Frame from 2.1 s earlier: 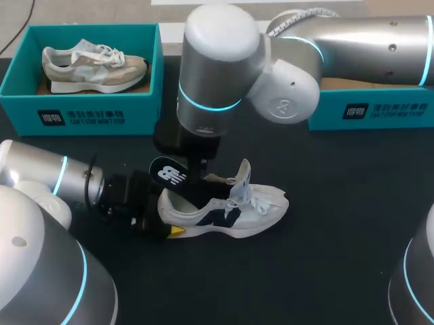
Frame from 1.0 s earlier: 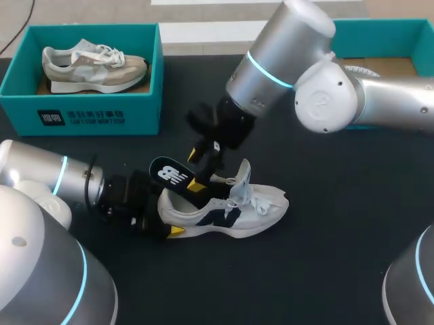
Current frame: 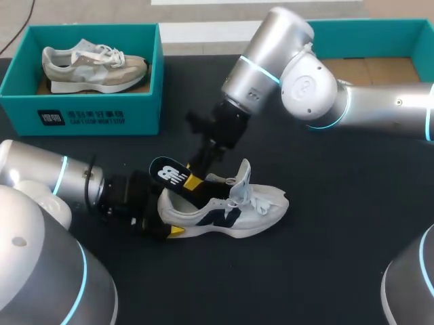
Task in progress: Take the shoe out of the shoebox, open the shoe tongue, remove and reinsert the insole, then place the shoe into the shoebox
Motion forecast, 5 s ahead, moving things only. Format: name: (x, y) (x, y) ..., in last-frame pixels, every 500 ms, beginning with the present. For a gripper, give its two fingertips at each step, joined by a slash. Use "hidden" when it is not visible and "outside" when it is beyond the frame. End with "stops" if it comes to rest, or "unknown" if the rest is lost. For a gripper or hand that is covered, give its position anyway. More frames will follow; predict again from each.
black insole with blue underside: (203, 189) (202, 188) (197, 178) (193, 168) (185, 148) (176, 126) (176, 119) (184, 102) (199, 97) (214, 100) (217, 111)
robot's right gripper: (188, 191)/(186, 184) (182, 192)/(182, 191) (175, 171)/(175, 170) (175, 164)/(175, 163) (164, 137)/(164, 136) (159, 108)/(160, 108) (161, 104)/(162, 104) (170, 76)/(170, 76) (188, 67)/(188, 67) (199, 72)/(199, 72) (202, 85)/(202, 85)

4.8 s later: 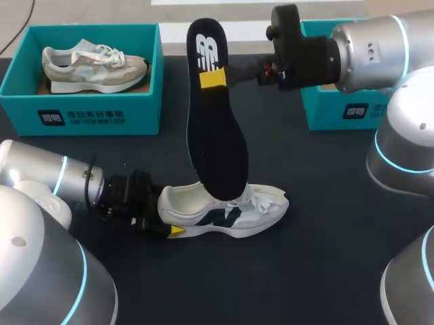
black insole with blue underside: (216, 112) (218, 108) (227, 114) (244, 127) (260, 133) (267, 134) stops
robot's left gripper: (182, 205)/(182, 233) (182, 205)/(182, 233) (182, 205)/(182, 233) (182, 205)/(182, 233) (182, 205)/(182, 233) (182, 205)/(182, 233) (182, 205)/(182, 233) (179, 202)/(179, 231) (176, 199)/(175, 229) (175, 197)/(173, 227) (172, 194)/(172, 225)
robot's right gripper: (200, 84)/(200, 84) (203, 81)/(203, 81) (212, 82)/(211, 82) (226, 96)/(226, 96) (245, 101)/(245, 101) (249, 100)/(249, 100) stops

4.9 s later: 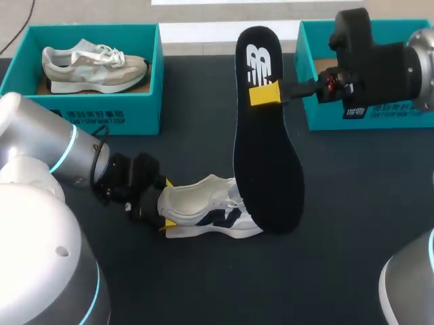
robot's left gripper: (173, 196)/(173, 227) (172, 193)/(173, 223) (169, 189)/(168, 219) (167, 181)/(167, 210) (174, 177)/(172, 209) (177, 179)/(179, 211) (181, 179)/(184, 210) (186, 174)/(189, 205) (199, 165)/(202, 193) (211, 181)/(212, 194) (215, 189)/(216, 194)

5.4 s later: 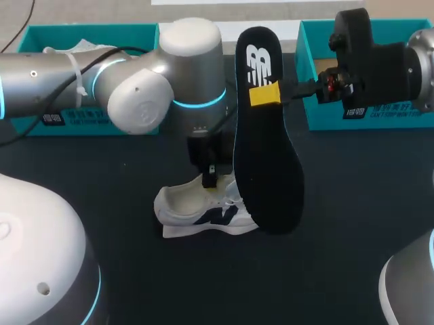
white and black sneaker: (218, 204) (213, 200) (207, 195) (212, 191) (228, 190) (231, 194) (235, 199) (237, 202) stops
black insole with blue underside: (267, 134) (267, 134) (267, 134) (267, 134) (267, 134) (267, 134) (267, 134) (273, 131) (301, 114) (324, 101) (325, 104)
robot's left gripper: (211, 192)/(211, 193) (206, 177)/(206, 178) (207, 175)/(205, 176) (216, 179)/(214, 179) (237, 183)/(235, 182) (243, 191)/(242, 190) (254, 197)/(244, 195) (273, 175)/(239, 173) (265, 137)/(227, 141) (249, 114)/(210, 124) (239, 106)/(201, 121)
robot's right gripper: (250, 101)/(250, 101) (250, 101)/(250, 101) (250, 101)/(250, 101) (250, 101)/(250, 101) (250, 101)/(250, 101) (250, 101)/(250, 101) (250, 101)/(250, 101) (250, 101)/(250, 101) (281, 78)/(281, 78) (319, 65)/(318, 66) (315, 73)/(315, 74)

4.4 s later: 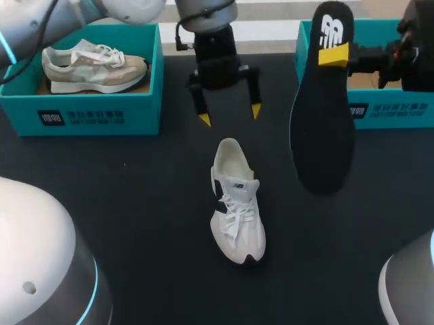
black insole with blue underside: (324, 101) (325, 103) (326, 106) (330, 89) (298, 81) (285, 78) (275, 77) (268, 74) (254, 72) (233, 76) (222, 78)
robot's left gripper: (251, 118)/(212, 126) (239, 106)/(201, 120) (239, 92)/(205, 114) (224, 73)/(201, 103) (235, 63)/(224, 98) (250, 62)/(245, 97) (273, 65)/(269, 89) (280, 76)/(280, 78) (262, 72)/(262, 75) (238, 76)/(238, 79) (232, 79)/(232, 81)
robot's right gripper: (318, 63)/(317, 63) (315, 73)/(314, 74) (324, 67)/(324, 68) (324, 55)/(323, 56) (289, 50)/(288, 52) (268, 49)/(268, 50) (259, 48)/(258, 50) (255, 49)/(255, 51) (277, 45)/(276, 73) (309, 53)/(305, 87) (322, 55)/(317, 90)

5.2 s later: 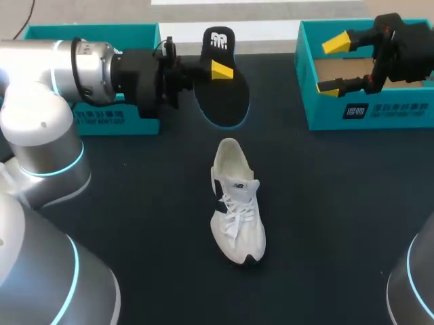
black insole with blue underside: (221, 79) (222, 78) (220, 76) (223, 76) (224, 76) (222, 82) (220, 91) (222, 95) (223, 98) (226, 98) (230, 96)
robot's left gripper: (232, 79)/(232, 81) (233, 78)/(233, 81) (228, 82)/(227, 85) (233, 84)/(232, 87) (234, 82)/(234, 84) (232, 80)/(232, 81) (231, 82)/(232, 81) (234, 87)/(234, 85) (232, 85)/(232, 82) (236, 80)/(236, 77) (241, 78)/(241, 75)
robot's right gripper: (322, 56)/(317, 90) (322, 56)/(316, 90) (322, 56)/(316, 90) (322, 56)/(316, 90) (322, 56)/(316, 90) (322, 56)/(316, 90) (322, 56)/(316, 90) (322, 56)/(316, 90) (322, 56)/(316, 90) (311, 50)/(317, 84) (297, 43)/(319, 72)

